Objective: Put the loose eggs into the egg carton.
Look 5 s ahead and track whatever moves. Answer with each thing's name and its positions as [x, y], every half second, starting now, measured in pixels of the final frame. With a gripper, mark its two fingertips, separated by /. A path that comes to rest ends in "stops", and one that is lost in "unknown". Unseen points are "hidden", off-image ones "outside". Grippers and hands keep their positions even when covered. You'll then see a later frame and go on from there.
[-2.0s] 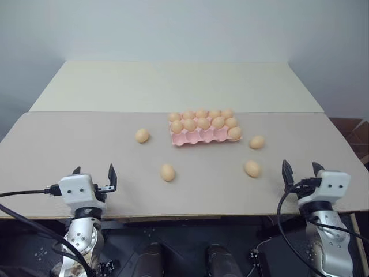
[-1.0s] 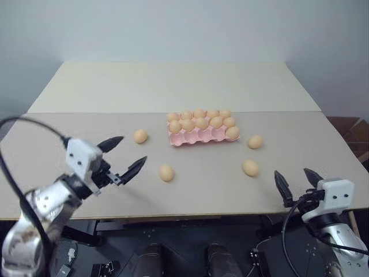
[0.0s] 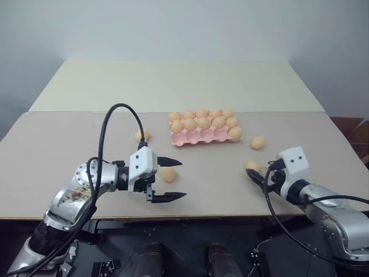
brown egg: [253, 169] [241, 152] [227, 131] [221, 133] [221, 133] [219, 131] [221, 131] [217, 131] stops
left gripper: [183, 164]/[187, 194] [185, 161]/[191, 190] [186, 156]/[195, 184] [184, 154]/[195, 181] [184, 154]/[194, 181] [193, 156]/[202, 184] [200, 156]/[208, 185] [203, 156]/[211, 185] [202, 155]/[210, 184] [201, 155]/[208, 183] [192, 155]/[201, 181]
right gripper: [246, 169]/[269, 162] [233, 154]/[252, 147] [220, 133]/[236, 126] [212, 132]/[228, 126] [208, 130]/[230, 123] [240, 126]/[266, 122] [247, 134]/[273, 132] [246, 157]/[274, 156] [247, 148]/[273, 147] [247, 139]/[272, 138] [251, 133]/[273, 132]

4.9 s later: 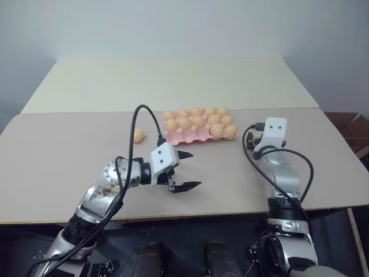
brown egg: [258, 139] hidden [270, 149] [266, 145] [257, 134] [231, 128] [211, 131] [203, 133] [204, 133] stops
left gripper: [194, 156]/[202, 182] [184, 152]/[195, 177] [186, 152]/[197, 178] [186, 151]/[197, 177] [174, 149]/[186, 174] [166, 147]/[179, 170] [163, 145]/[177, 168] [161, 144]/[177, 165] [160, 152]/[177, 168] [159, 160]/[177, 172] [158, 165]/[177, 174]
right gripper: [249, 133]/[272, 132] [256, 132]/[277, 131] [260, 138]/[281, 138] [256, 139]/[278, 139] [246, 130]/[267, 129] [221, 125]/[240, 122] [201, 127]/[221, 123] [188, 118]/[212, 113] [195, 145]/[214, 133] [202, 172]/[217, 152] [206, 188]/[219, 162]

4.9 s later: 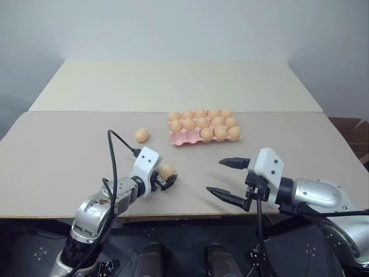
brown egg: [166, 171] [164, 167] [181, 135] [190, 134] [195, 135] stops
brown egg: [142, 135] [142, 135] [144, 133] [144, 134] [143, 134] [142, 134] [144, 135] [160, 135] [175, 136] [179, 137] [179, 137]
left gripper: [158, 165]/[178, 174] [157, 163]/[172, 171] [174, 132]/[189, 141] [183, 130]/[198, 140] [184, 127]/[200, 137] [153, 128]/[172, 136] [134, 128]/[153, 134] [151, 129]/[168, 135] [167, 129]/[182, 137] [169, 127]/[186, 137] [134, 142]/[157, 148]
right gripper: [206, 188]/[219, 162] [208, 189]/[220, 162] [202, 169]/[217, 145] [202, 164]/[219, 144] [202, 162]/[221, 144] [191, 158]/[211, 141] [182, 156]/[203, 139] [190, 160]/[211, 143] [198, 164]/[218, 147] [202, 165]/[222, 149] [221, 162]/[244, 151]

